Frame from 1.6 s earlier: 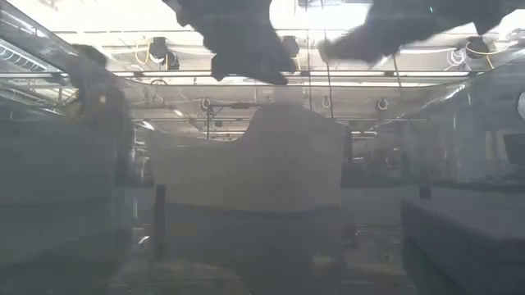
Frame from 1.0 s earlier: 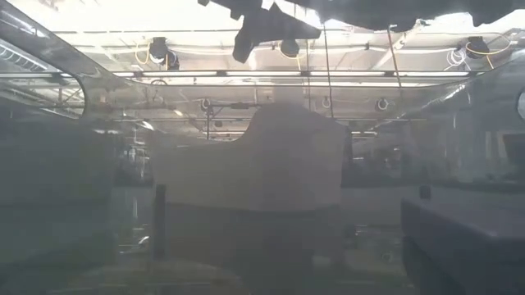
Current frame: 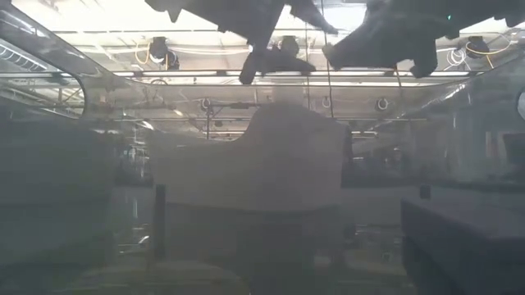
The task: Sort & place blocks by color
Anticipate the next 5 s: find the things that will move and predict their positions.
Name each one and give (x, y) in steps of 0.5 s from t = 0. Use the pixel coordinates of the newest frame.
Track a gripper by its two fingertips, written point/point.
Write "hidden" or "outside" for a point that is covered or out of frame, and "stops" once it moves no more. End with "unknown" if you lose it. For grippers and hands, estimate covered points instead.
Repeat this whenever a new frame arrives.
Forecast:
small block: (331, 54) (324, 58) (317, 63) (294, 63) (245, 55) (186, 56) (83, 93) hidden hidden hidden hidden
robot's left gripper: (314, 65)/(334, 31) (319, 70)/(332, 49) (323, 65)/(327, 59) (306, 50)/(309, 44) outside (184, 67)/(187, 62) (74, 98)/(79, 98) (14, 137)/(29, 140) outside/(6, 100) outside outside
robot's right gripper: (330, 62)/(328, 58) (318, 62)/(318, 58) (319, 64)/(319, 59) (342, 81)/(344, 80) (350, 98)/(353, 100) (357, 66)/(350, 82) (369, 52)/(357, 71) (369, 50)/(358, 69) (369, 51)/(358, 71) (378, 70)/(367, 90) (382, 47)/(367, 68)

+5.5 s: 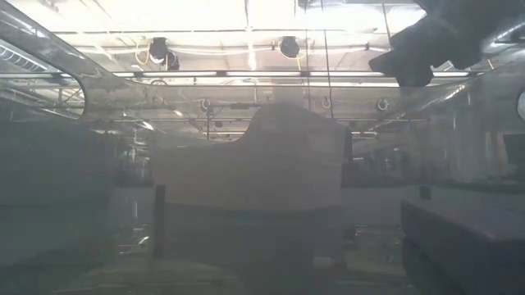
robot's left gripper: outside outside outside outside/(20, 93) outside outside outside outside outside outside outside
robot's right gripper: (388, 44)/(371, 65) (388, 44)/(371, 65) (388, 43)/(371, 65) (388, 44)/(371, 65) (386, 39)/(369, 61) outside/(353, 20) outside/(338, 4) outside outside outside outside

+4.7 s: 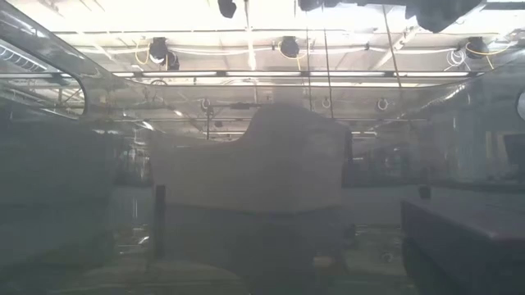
long dark blue block: hidden hidden (299, 28) (297, 27) (311, 57) (324, 88) hidden hidden hidden hidden hidden
robot's left gripper: outside outside (269, 33)/(281, 22) (247, 65)/(259, 56) (247, 65)/(260, 55) (237, 73)/(250, 64) (234, 76)/(246, 68) (232, 77)/(244, 70) (230, 69)/(243, 59) (227, 61)/(241, 48) (226, 59)/(240, 45)
robot's right gripper: outside (291, 7)/(293, 6) (300, 34)/(302, 34) (290, 29)/(291, 31) (279, 115)/(281, 115) (288, 118)/(295, 122) (402, 111)/(407, 126) outside outside outside outside

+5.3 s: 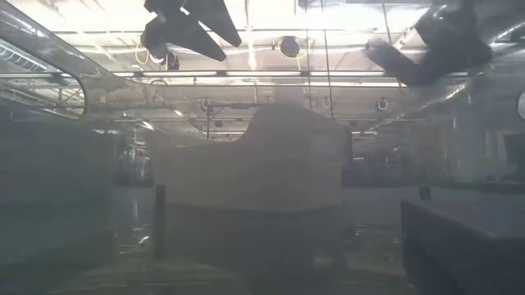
long dark blue block: (395, 63) hidden (305, 8) (307, 17) (309, 30) (311, 42) (304, 49) (299, 55) (299, 59) (306, 25) hidden
robot's left gripper: (226, 59)/(240, 45) (244, 56)/(259, 41) (264, 56)/(279, 43) (281, 54)/(295, 39) (282, 60)/(296, 44) (284, 60)/(302, 39) (295, 53)/(309, 29) (296, 52)/(300, 46) (296, 52)/(300, 47) (298, 27)/(301, 22) outside
robot's right gripper: (426, 86)/(416, 87) outside (303, 9)/(305, 10) (314, 35)/(316, 33) (314, 37)/(316, 35) (321, 56)/(323, 54) (312, 73)/(314, 69) (309, 72)/(311, 67) (326, 94)/(332, 82) (371, 137)/(380, 132) (378, 169)/(382, 175)

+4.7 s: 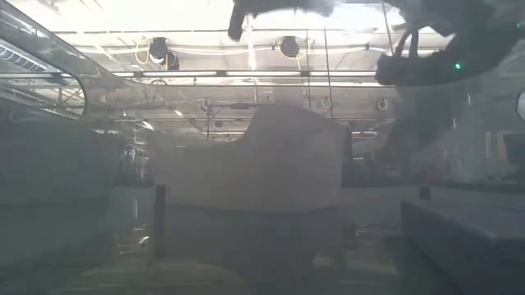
long dark blue block: (312, 2) hidden hidden (152, 184) (153, 203) (155, 222) (156, 238) stops
robot's left gripper: (300, 2)/outside outside outside (246, 0)/outside (258, 8)/outside (289, 22)/outside (289, 14)/outside (288, 13)/outside (268, 29)/outside (265, 33)/outside (295, 65)/outside
robot's right gripper: (381, 159)/(389, 159) (390, 164)/(385, 176) outside outside outside outside outside outside outside outside (413, 13)/(408, 28)

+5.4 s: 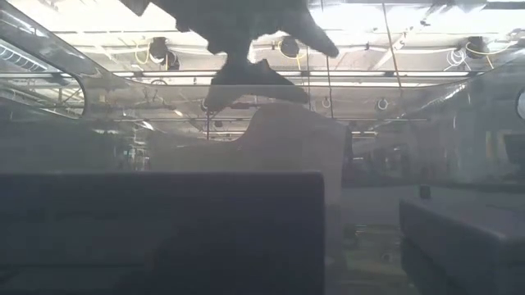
robot's left gripper: (309, 95)/(333, 50) (302, 86)/(323, 52) (275, 48)/(293, 23) (266, 66)/(283, 49) (247, 90)/(265, 77) (183, 124)/(199, 116) (176, 101)/(188, 98) (156, 46)/(163, 32) (134, 18)/(137, 0) (129, 10)/outside (133, 0)/outside
robot's right gripper: outside (311, 51)/(316, 52) (295, 98)/(300, 101) (289, 120)/(297, 122) (294, 114)/(304, 122) (316, 88)/(318, 104) (382, 11)/(365, 40) (403, 28)/(385, 49) (390, 61)/(382, 75) (393, 78)/(386, 92) (383, 79)/(381, 91)

